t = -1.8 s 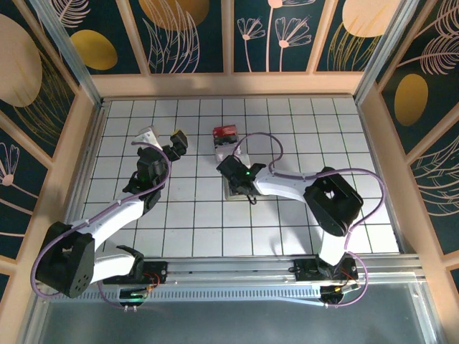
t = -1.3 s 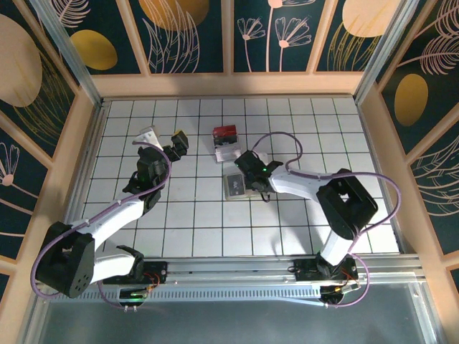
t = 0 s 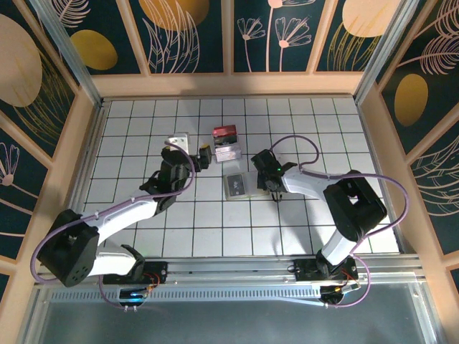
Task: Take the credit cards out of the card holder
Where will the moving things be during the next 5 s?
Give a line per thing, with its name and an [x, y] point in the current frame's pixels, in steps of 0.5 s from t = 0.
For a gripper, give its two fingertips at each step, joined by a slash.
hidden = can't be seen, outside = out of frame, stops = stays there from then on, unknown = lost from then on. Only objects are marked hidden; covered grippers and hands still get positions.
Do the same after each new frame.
robot's left gripper: [177, 145]/[203, 143] [196, 164]/[221, 168] [200, 176]/[224, 181] [199, 180]/[223, 184] stops
robot's right gripper: [263, 179]/[274, 179] [261, 169]/[271, 170] [246, 168]/[252, 169] [241, 177]/[245, 177] [241, 181]/[244, 182] [238, 182]/[242, 182] [238, 181]/[241, 181] [235, 179]/[237, 179] [236, 180]/[238, 181] [240, 183]/[241, 184] [242, 181]/[244, 182]

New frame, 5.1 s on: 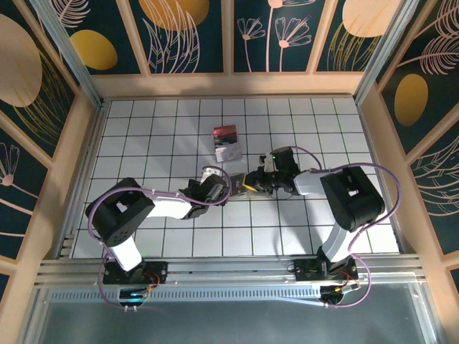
black VIP credit card: [237, 184] [237, 184] [237, 184] [237, 183] [237, 183] [242, 179] [247, 176] [252, 173] [252, 162] [252, 151] [251, 144]
robot's left gripper: [199, 182]/[223, 187] [204, 170]/[228, 174] [206, 175]/[230, 179] [205, 176]/[228, 180] [205, 176]/[228, 180] [205, 176]/[229, 180] [205, 176]/[229, 179] [204, 171]/[228, 175] [211, 148]/[237, 148] [215, 134]/[234, 131] [229, 135]/[239, 134]
robot's right gripper: [242, 181]/[244, 182] [243, 180]/[243, 181] [243, 181]/[243, 181] [240, 180]/[242, 181] [240, 180]/[241, 181] [244, 177]/[245, 178] [251, 176]/[251, 176] [256, 170]/[256, 170] [258, 158]/[258, 158] [258, 148]/[258, 148] [256, 143]/[257, 143]

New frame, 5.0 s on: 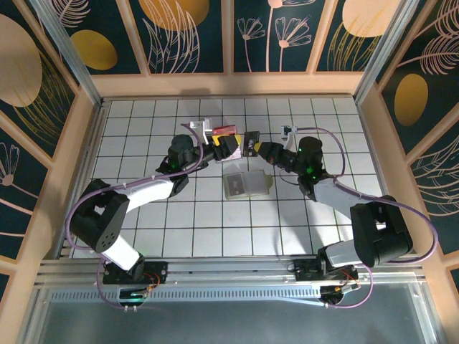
black VIP credit card: [251, 144] [249, 141] [247, 140] [242, 134] [233, 131] [229, 133] [227, 135] stops
robot's left gripper: [229, 135]/[239, 134] [236, 139]/[243, 139] [243, 137]/[243, 137] [238, 131]/[238, 131] [230, 126]/[230, 126] [226, 133]/[226, 133] [224, 132]/[224, 132] [225, 137]/[225, 137] stops
robot's right gripper: [256, 143]/[257, 143] [255, 141]/[255, 141] [253, 141]/[253, 141] [256, 141]/[261, 142] [271, 141]/[281, 143] [274, 142]/[285, 145] stops

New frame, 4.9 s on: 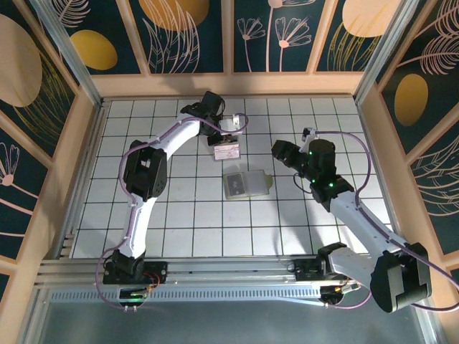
robot's left gripper: [225, 134]/[226, 138] [225, 129]/[226, 134] [209, 113]/[220, 130] [179, 118]/[205, 127] [157, 147]/[180, 138] [153, 149]/[175, 137] [153, 149]/[175, 137] [153, 150]/[175, 137] [153, 149]/[175, 136] [151, 146]/[174, 134] [154, 144]/[178, 135]
robot's right gripper: [275, 141]/[286, 144] [271, 143]/[281, 146] [253, 147]/[265, 148] [236, 167]/[247, 166] [226, 180]/[237, 177] [229, 186]/[241, 182] [229, 187]/[242, 182] [227, 187]/[241, 182] [230, 187]/[240, 184] [236, 183]/[245, 180] [250, 175]/[261, 174]

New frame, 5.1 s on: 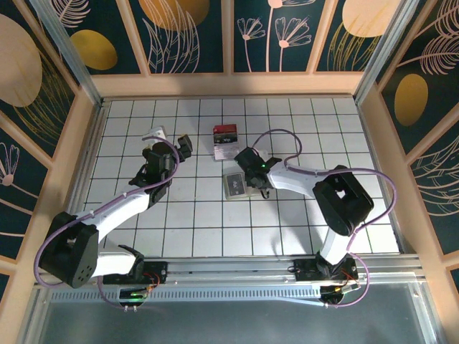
robot's left gripper: [157, 144]/[181, 135] [190, 152]/[216, 152] [202, 169]/[227, 174] [202, 175]/[226, 178] [202, 178]/[227, 180] stops
robot's right gripper: [253, 176]/[264, 175] [262, 175]/[271, 175] [267, 162]/[275, 164] [256, 164]/[262, 165] [248, 168]/[253, 169] [243, 174]/[248, 175] [240, 180]/[245, 181] [239, 182]/[243, 183] [238, 180]/[240, 181] [234, 180]/[237, 181] [238, 180]/[239, 181]

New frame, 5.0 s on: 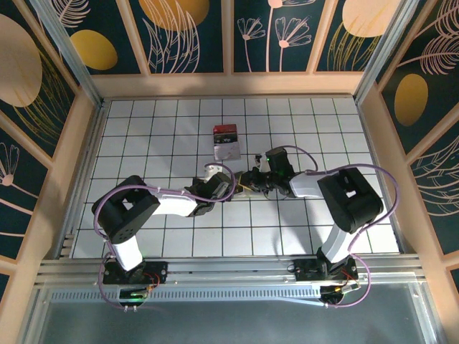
second black VIP credit card: [236, 183] [239, 180] [248, 174] [250, 158] [251, 142] [249, 139] [247, 138] [233, 126] [224, 126] [225, 132] [225, 133]
robot's left gripper: [204, 181]/[228, 183] [204, 180]/[228, 183] [204, 181]/[228, 183] [205, 158]/[230, 156] [219, 136]/[236, 134] [234, 132]/[242, 132] [243, 131]/[243, 131] [227, 115]/[227, 115] [224, 133]/[224, 133] [226, 133]/[226, 133] [228, 131]/[228, 131]
robot's right gripper: [238, 180]/[239, 180] [242, 177]/[242, 177] [251, 172]/[251, 172] [259, 159]/[259, 159] [259, 140]/[259, 141] [252, 140]/[252, 140] [252, 140]/[252, 140] [254, 140]/[260, 141] [263, 138]/[275, 141] [267, 138]/[279, 142] [268, 138]/[281, 143]

